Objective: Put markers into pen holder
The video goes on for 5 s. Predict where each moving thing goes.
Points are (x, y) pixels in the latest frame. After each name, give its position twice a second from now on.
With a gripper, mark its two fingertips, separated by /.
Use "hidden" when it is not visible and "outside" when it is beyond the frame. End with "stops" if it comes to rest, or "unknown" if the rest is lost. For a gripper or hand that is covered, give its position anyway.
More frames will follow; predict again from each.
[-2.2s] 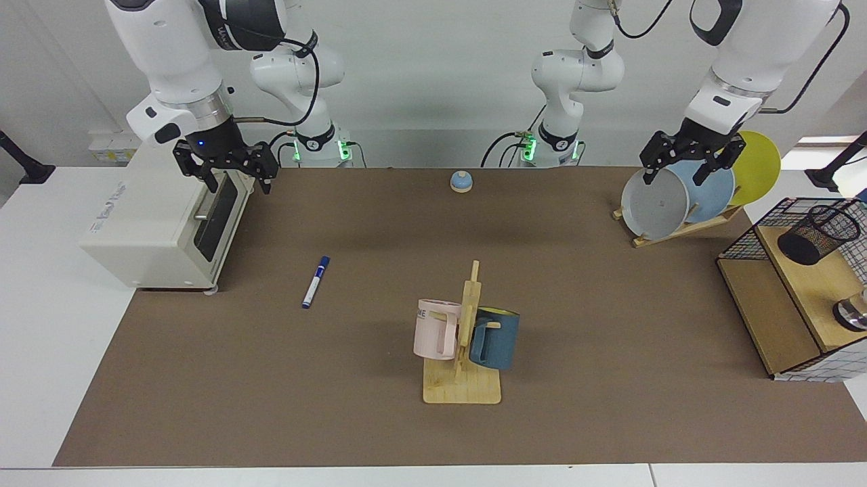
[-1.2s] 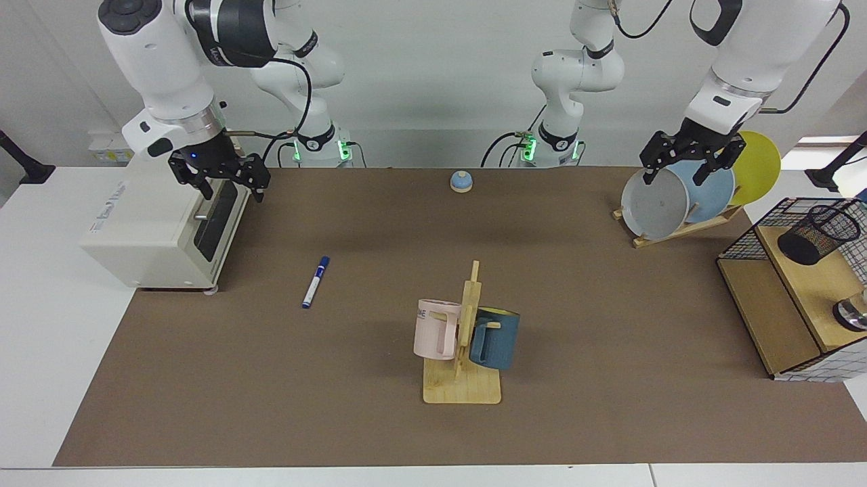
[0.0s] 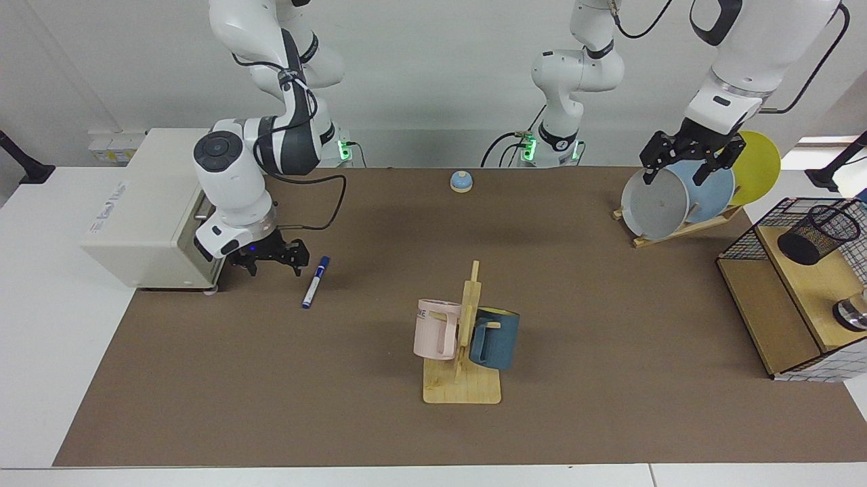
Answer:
white marker with blue cap: (316, 281) (316, 281) (316, 281) (316, 281) (316, 281) (316, 277) (317, 255) (336, 224) (361, 193) (400, 181) (425, 171)
robot's left gripper: (648, 182)/(694, 182) (648, 182)/(694, 182) (648, 182)/(694, 182) (648, 182)/(694, 182) (648, 182)/(694, 182) (648, 182)/(694, 182) (648, 182)/(694, 182) (648, 182)/(694, 182) (637, 181)/(684, 183) (619, 179)/(666, 183) (587, 173)/(634, 182)
robot's right gripper: (257, 275)/(298, 275) (271, 290)/(310, 291) (284, 303)/(320, 306) (293, 302)/(328, 306) (306, 305)/(316, 306) (307, 306)/(314, 307) (302, 279)/(309, 280) (327, 243)/(335, 245) (344, 216)/(351, 219) (390, 199)/(396, 202) (403, 193)/(409, 197)

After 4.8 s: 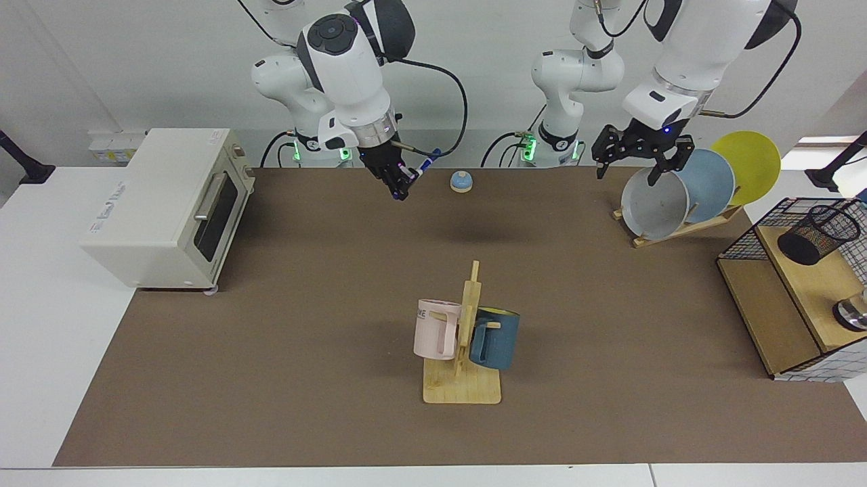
white marker with blue cap: (419, 174) (433, 168) (450, 168) (464, 170) (470, 170) (471, 169) (471, 169) (471, 169) (477, 173) (500, 184) (562, 192)
robot's left gripper: (600, 176)/(648, 182) (562, 165)/(607, 184) (532, 151)/(566, 182) (505, 137)/(529, 172) (480, 132)/(500, 166) (474, 154)/(485, 173) (477, 163)/(481, 169) (478, 163)/(481, 169) (485, 167)/(489, 173) (505, 175)/(510, 181) (567, 183)/(572, 188)
robot's right gripper: (398, 195)/(404, 199) (411, 189)/(417, 193) (426, 187)/(430, 191) (440, 187)/(444, 191) (443, 188)/(447, 193) (443, 188)/(447, 192) (445, 185)/(449, 189) (437, 177)/(453, 194) (377, 178)/(412, 192) (279, 197)/(325, 200) (220, 190)/(266, 197)

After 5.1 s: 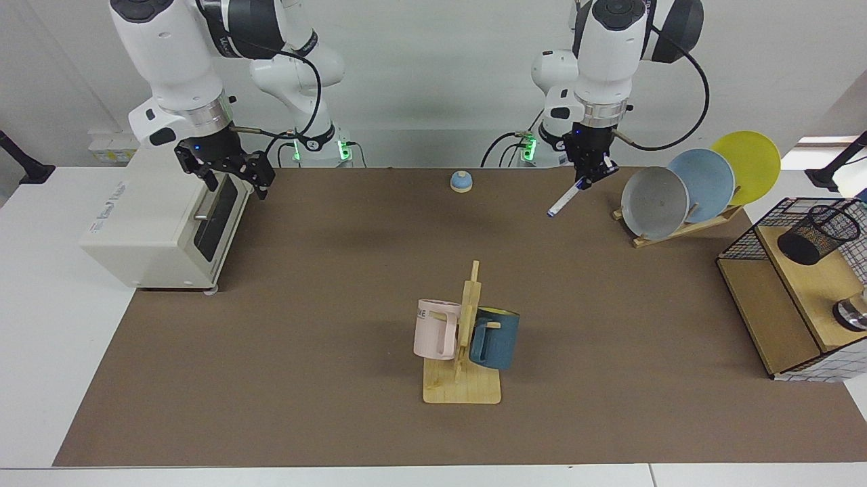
white marker with blue cap: (573, 193) (634, 197) (686, 187) (769, 173) (846, 176) (856, 195) (850, 206) (846, 212) (834, 225) (830, 229) (830, 231)
robot's left gripper: (578, 183)/(584, 187) (643, 187)/(648, 192) (693, 176)/(697, 182) (782, 161)/(788, 167) outside outside outside outside outside outside (785, 192)/(831, 217)

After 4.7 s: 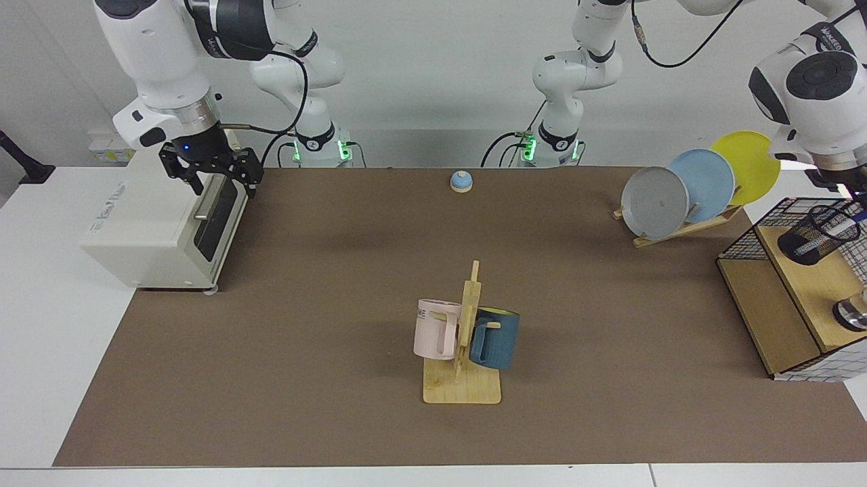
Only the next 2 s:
robot's left gripper: (845, 182)/outside (748, 202)/(799, 221) (652, 226)/(703, 229) (615, 221)/(662, 222) (623, 207)/(670, 207)

